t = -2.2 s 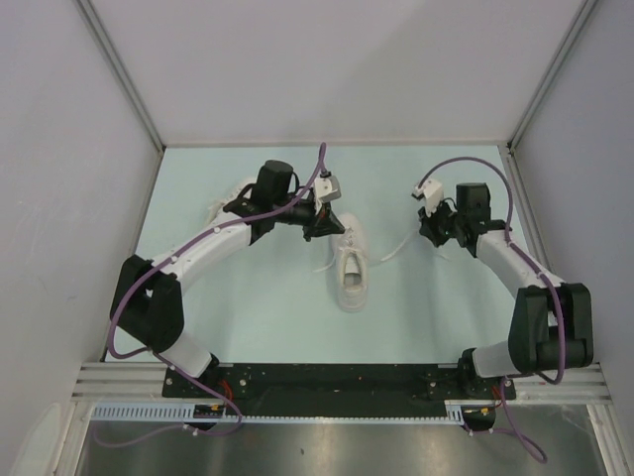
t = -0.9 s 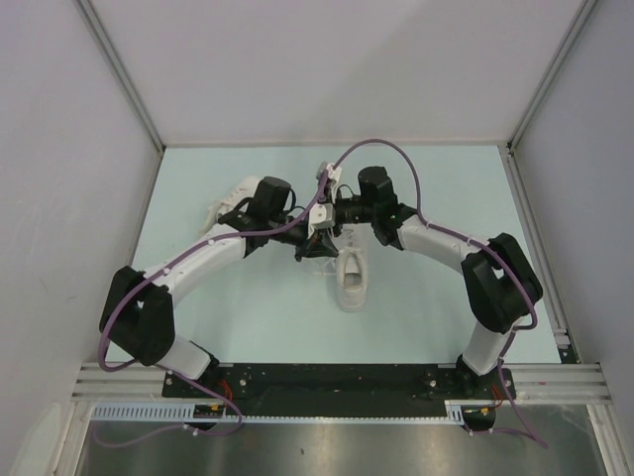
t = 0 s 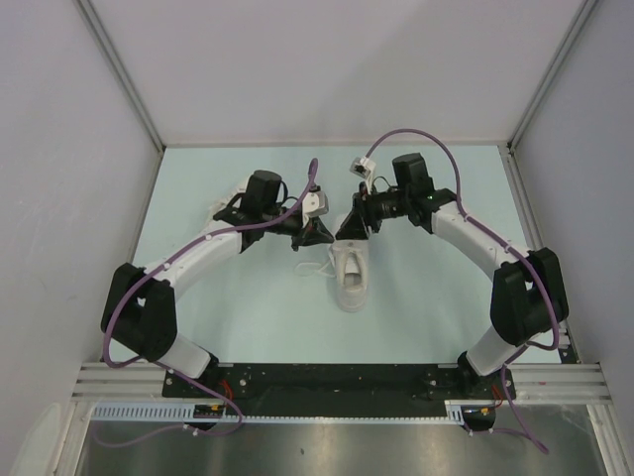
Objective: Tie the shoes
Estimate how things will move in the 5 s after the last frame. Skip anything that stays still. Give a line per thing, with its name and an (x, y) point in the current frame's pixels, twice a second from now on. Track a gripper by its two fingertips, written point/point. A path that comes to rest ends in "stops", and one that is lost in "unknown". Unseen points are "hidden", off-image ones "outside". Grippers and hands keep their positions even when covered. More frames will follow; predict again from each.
white shoelace: (332, 259) (332, 259) (332, 259) (332, 258) (332, 256) (332, 255) (337, 254) (342, 252) (353, 255) (357, 260) (356, 263)
robot's left gripper: (334, 240)/(334, 240) (334, 240)/(334, 240) (311, 225)/(313, 238) (296, 255)/(294, 268) (301, 270)/(296, 283) (295, 255)/(295, 255) (288, 223)/(288, 223) (319, 268)/(319, 268) (387, 272)/(387, 272) (401, 275)/(401, 275) (379, 248)/(377, 261)
robot's right gripper: (336, 237)/(340, 228) (336, 238)/(338, 234) (339, 237)/(339, 237) (346, 241)/(346, 241) (346, 241)/(346, 241) (349, 240)/(349, 240) (350, 239)/(350, 239) (350, 237)/(350, 237) (348, 237)/(348, 237) (348, 239)/(348, 239) (349, 242)/(349, 242)

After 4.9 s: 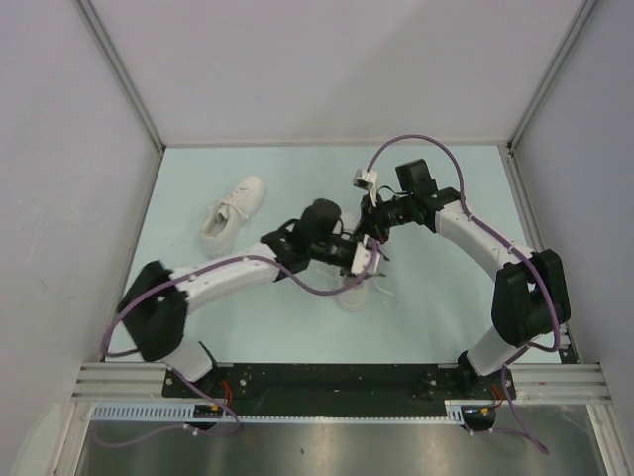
robot's left gripper: (388, 261)/(385, 274) (334, 228)/(337, 241) (335, 236)/(337, 247) (300, 217)/(305, 226) (301, 218)/(307, 228) (310, 217)/(314, 227) (315, 243)/(317, 259) (315, 242)/(317, 258) (315, 242)/(317, 258) (318, 233)/(320, 248) (333, 227)/(334, 235)
robot's right gripper: (349, 242)/(349, 242) (348, 242)/(348, 242) (339, 245)/(339, 245) (327, 258)/(327, 258) (327, 266)/(328, 252) (361, 247)/(364, 238) (365, 267)/(368, 258) (360, 272)/(362, 264) (364, 272)/(365, 268) (366, 269)/(366, 269) (363, 261)/(363, 261)

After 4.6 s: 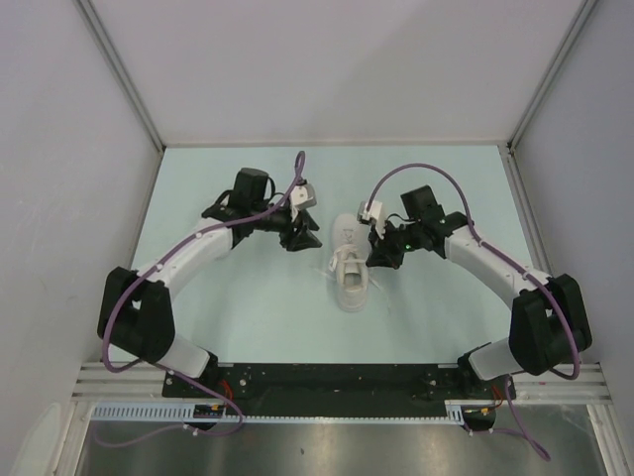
robot's left gripper: (319, 230)/(322, 244) (338, 235)/(339, 242) (343, 241)/(344, 245) (346, 245)/(346, 245) (348, 239)/(348, 239) (348, 241)/(348, 241) (347, 244)/(347, 244) (342, 248)/(342, 252) (337, 221)/(338, 224) (337, 237)/(339, 242) (340, 240)/(341, 243)
robot's right gripper: (367, 264)/(367, 264) (363, 261)/(363, 261) (361, 262)/(361, 262) (360, 263)/(360, 263) (359, 263)/(359, 263) (355, 256)/(355, 256) (350, 253)/(350, 253) stops

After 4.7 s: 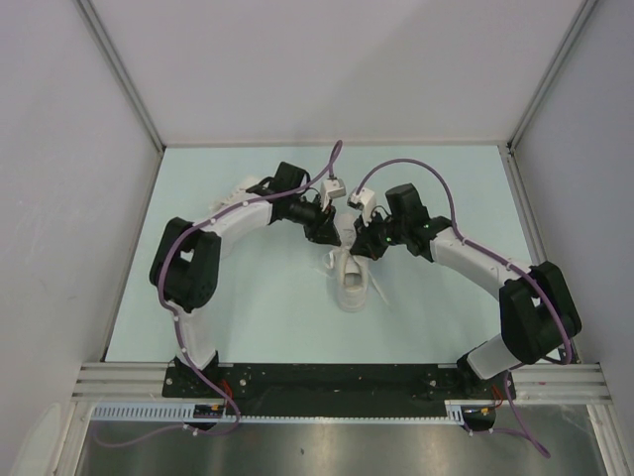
robot's left gripper: (339, 239)/(341, 243) (339, 241)/(340, 244) (340, 245)/(340, 245) (341, 237)/(341, 237) (341, 237)/(341, 237) (340, 241)/(340, 241) (344, 239)/(344, 239) (346, 246)/(346, 246) (345, 252)/(345, 252) (348, 258)/(348, 258) (326, 239)/(328, 245)

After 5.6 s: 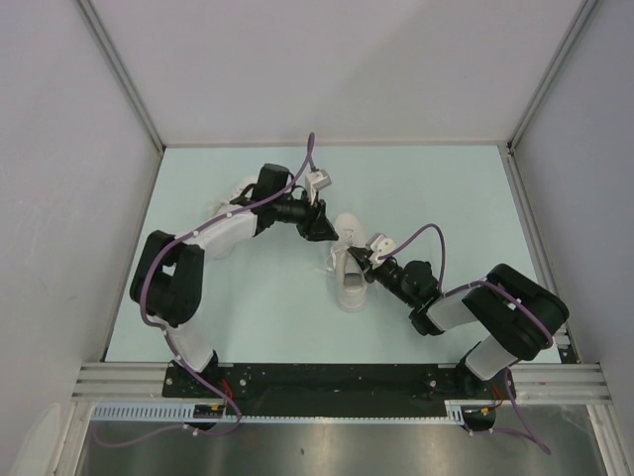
robot's left gripper: (335, 231)/(339, 237) (343, 238)/(346, 244) (341, 236)/(345, 241) (338, 240)/(339, 242) (343, 240)/(343, 240) (344, 246)/(344, 246) (345, 252)/(345, 252) (338, 251)/(341, 257) (330, 247)/(336, 258) (325, 229)/(329, 234) (340, 232)/(344, 238)

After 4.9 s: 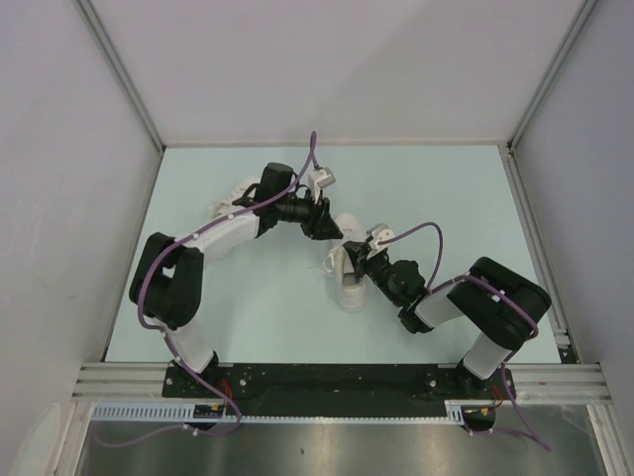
robot's left gripper: (339, 230)/(343, 235) (340, 233)/(344, 239) (339, 234)/(343, 239) (341, 239)/(344, 244) (343, 244)/(343, 244) (344, 241)/(344, 241) stops
robot's right gripper: (344, 241)/(344, 241) (344, 241)/(344, 241) (343, 241)/(343, 241) (343, 241)/(343, 241) (344, 241)/(344, 241) (343, 247)/(354, 239) (362, 215)/(370, 209) (350, 234)/(353, 231) (344, 238)/(346, 235) stops

